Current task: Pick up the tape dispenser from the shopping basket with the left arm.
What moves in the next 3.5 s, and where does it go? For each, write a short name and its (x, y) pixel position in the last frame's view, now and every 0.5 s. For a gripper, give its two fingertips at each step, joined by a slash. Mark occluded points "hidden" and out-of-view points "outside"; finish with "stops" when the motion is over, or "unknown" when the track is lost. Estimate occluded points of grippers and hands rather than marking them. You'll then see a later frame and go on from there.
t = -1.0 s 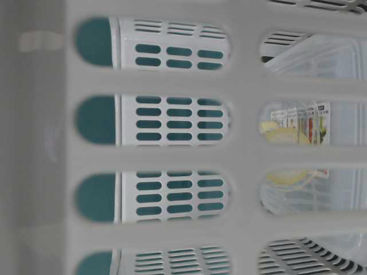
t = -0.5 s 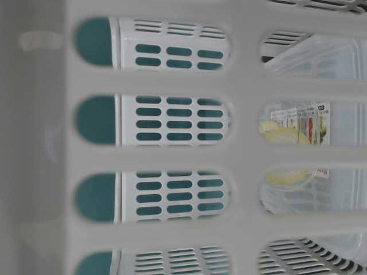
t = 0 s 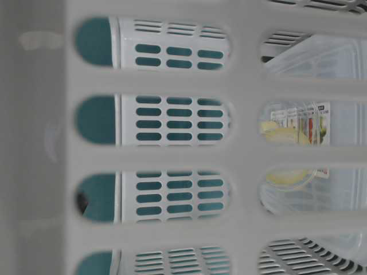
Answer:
black robot gripper: (80, 166)/(88, 199) (169, 154)/(179, 161) (278, 140)/(267, 161) (296, 143)/(302, 163) outside outside outside outside

